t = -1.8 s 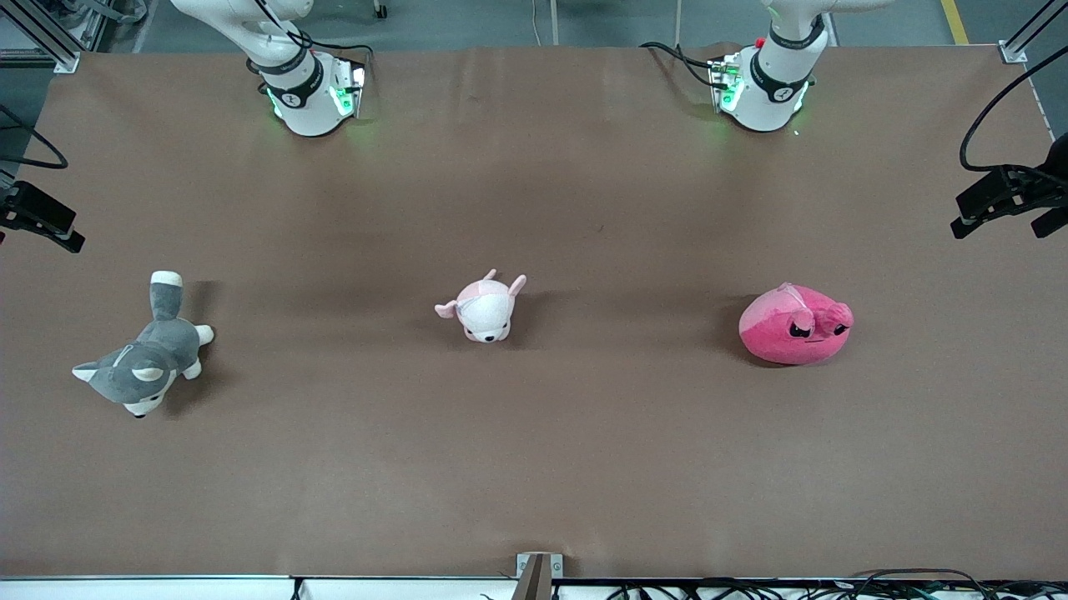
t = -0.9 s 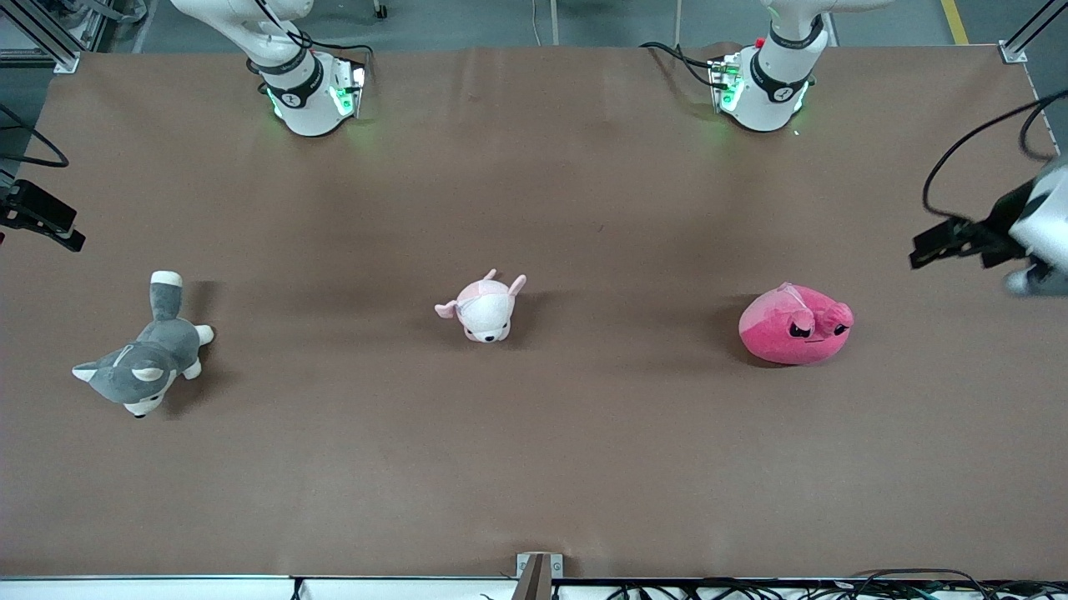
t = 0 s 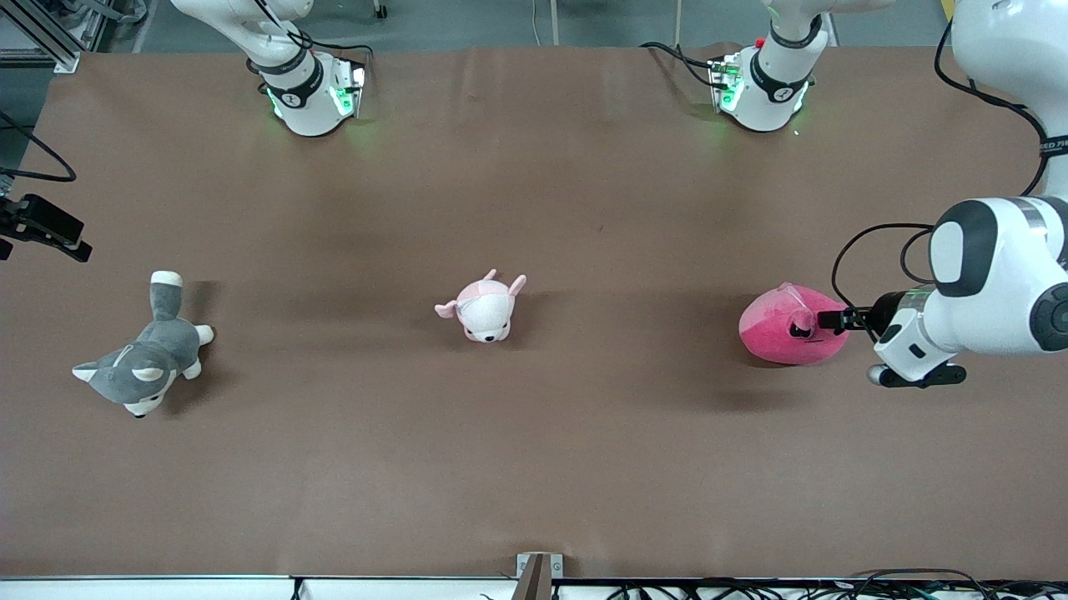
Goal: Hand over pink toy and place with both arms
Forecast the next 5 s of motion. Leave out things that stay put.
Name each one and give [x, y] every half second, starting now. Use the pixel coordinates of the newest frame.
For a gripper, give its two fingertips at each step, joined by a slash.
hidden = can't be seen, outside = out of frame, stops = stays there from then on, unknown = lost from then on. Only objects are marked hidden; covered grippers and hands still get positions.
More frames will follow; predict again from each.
bright pink round plush toy: [794, 325] [794, 325] [783, 327] [747, 317] [584, 252] [419, 203] [391, 201] [398, 207] [401, 208] stops
robot's left gripper: [823, 319]/[869, 317] [831, 319]/[855, 317] [838, 324]/[843, 324] [788, 302]/[793, 301] [595, 211]/[601, 211] [425, 147]/[431, 149] [390, 151]/[396, 153] [393, 160]/[399, 162] stops
robot's right gripper: [11, 253]/[85, 255] [9, 253]/[84, 255] [46, 268]/[117, 267] [103, 266]/[162, 261] [151, 256]/[192, 249] [226, 238]/[262, 230] [244, 199]/[266, 189] [247, 179]/[263, 167] [311, 156]/[327, 142] [326, 159]/[345, 146] [352, 174]/[376, 160]

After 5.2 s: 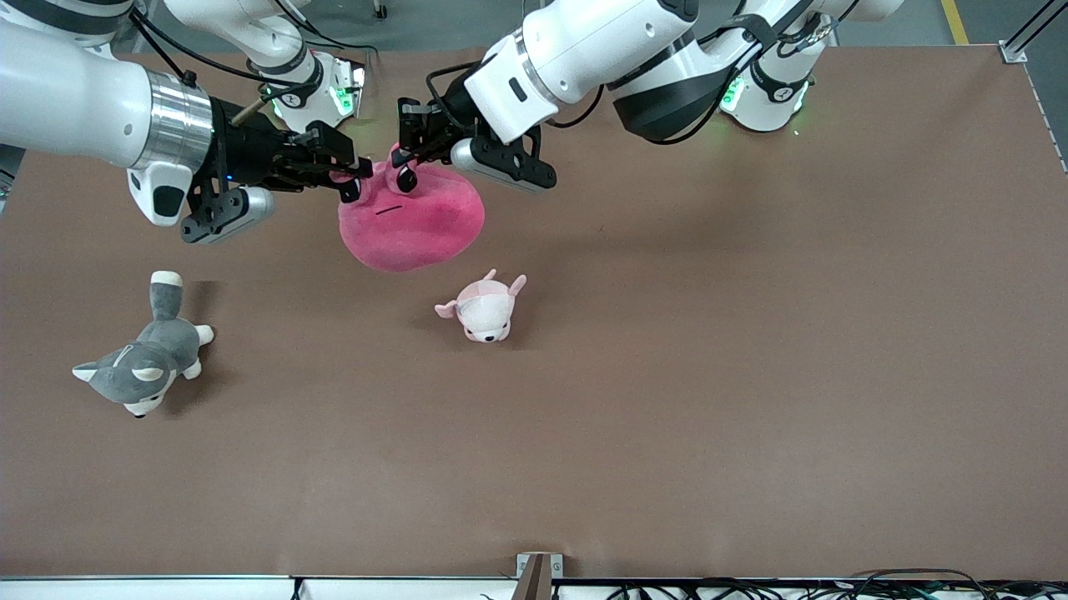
bright pink round plush toy: [411, 215] [420, 211] [417, 217] [354, 245] [332, 289] [300, 341] [307, 348] stops
robot's left gripper: [394, 162]/[400, 163] [395, 163]/[401, 165] [396, 165]/[402, 166] [384, 160]/[427, 174] [563, 267]/[613, 267] [752, 306]/[815, 302] [891, 265]/[961, 263] [972, 228]/[1047, 229] [989, 229]/[1065, 231] [998, 233]/outside [997, 235]/outside
robot's right gripper: [348, 181]/[372, 169] [357, 185]/[379, 175] [357, 193]/[363, 190] [351, 197]/[357, 194] [273, 264]/[278, 261] [251, 324]/[255, 323] [263, 333]/[266, 332] [273, 334]/[275, 334] [276, 335]/[279, 334] [277, 333]/[284, 331] [199, 336]/[228, 328]

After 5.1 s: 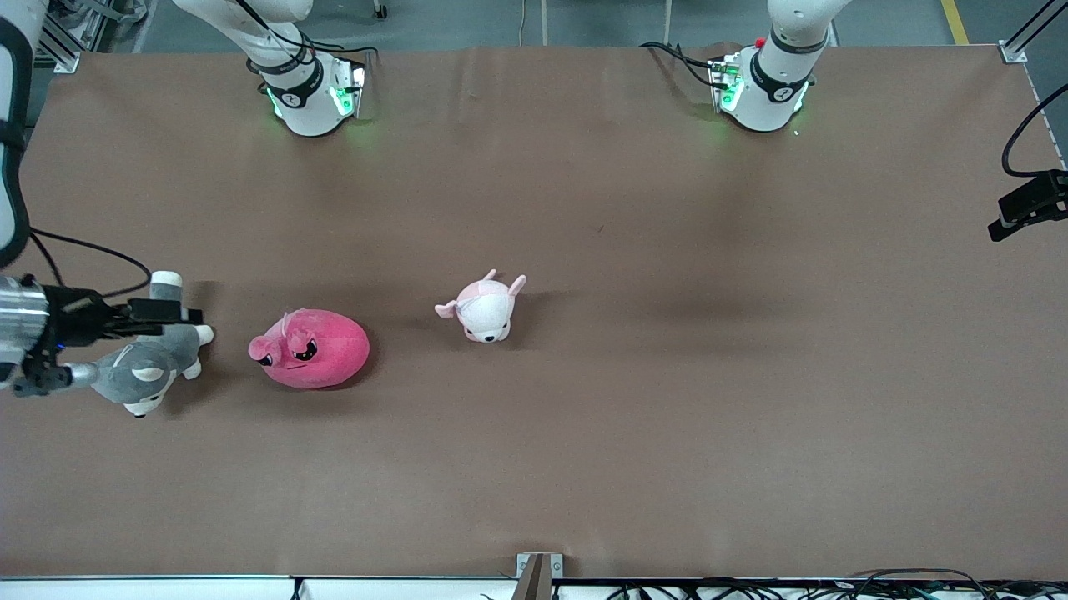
robot's left gripper: [995, 235]/outside [993, 235]/outside [1000, 237]/outside [995, 238]/outside [991, 238]/outside [994, 237]/outside [987, 237]/[1066, 240] [984, 239]/[1064, 238] [984, 240]/[1062, 237] [984, 240]/[1062, 237] [962, 229]/[1035, 229]
robot's right gripper: [163, 327]/[200, 317] [55, 299]/[115, 288] [8, 264]/[76, 266] outside/[69, 273] outside/[58, 273] [15, 252]/[88, 254] [6, 251]/[80, 253] outside/[65, 252] outside/[69, 249] stops

